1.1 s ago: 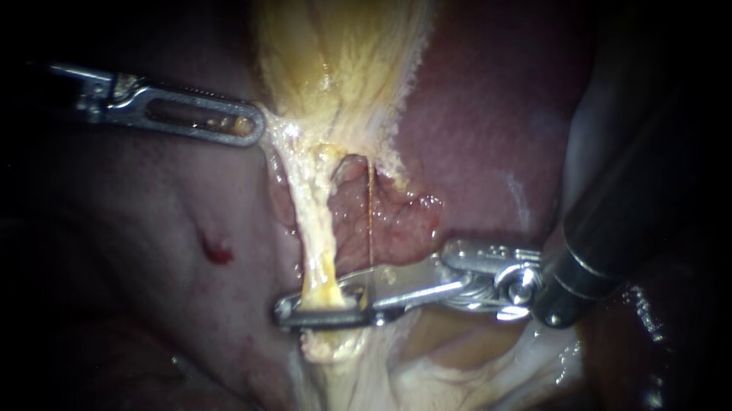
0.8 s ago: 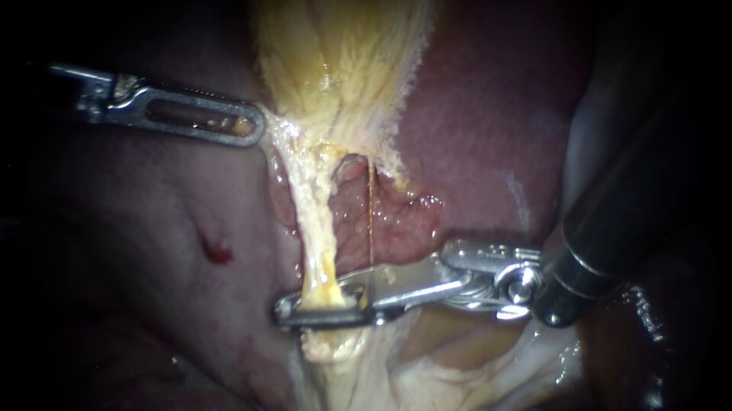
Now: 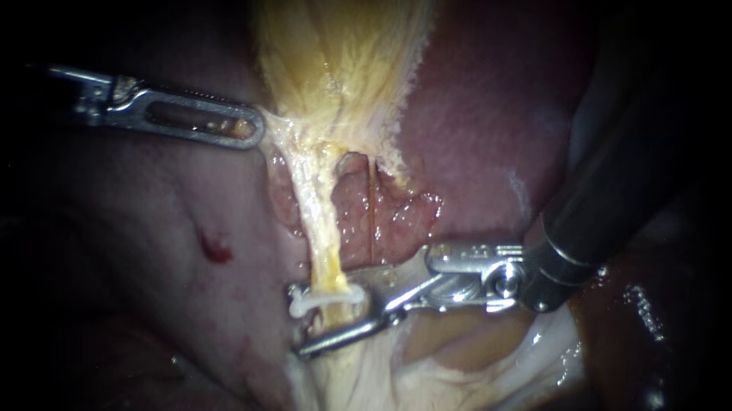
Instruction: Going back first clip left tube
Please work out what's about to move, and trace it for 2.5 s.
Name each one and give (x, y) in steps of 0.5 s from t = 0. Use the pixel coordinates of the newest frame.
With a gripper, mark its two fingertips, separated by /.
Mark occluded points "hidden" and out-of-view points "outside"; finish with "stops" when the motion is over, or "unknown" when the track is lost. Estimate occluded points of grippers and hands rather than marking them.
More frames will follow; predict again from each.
white plastic clip: (326, 300) (324, 284) (324, 284) (324, 284) (324, 284) (332, 290)
left gripper: (262, 130)/(261, 126) (263, 130)/(262, 126) (261, 131)/(260, 127) (262, 132)/(261, 128) (263, 134)/(262, 129) (305, 157)/(304, 152)
right gripper: (292, 291)/(297, 351) (301, 256)/(307, 314) (357, 227)/(363, 292) (393, 214)/(400, 283) (430, 201)/(438, 274) (431, 201)/(439, 274)

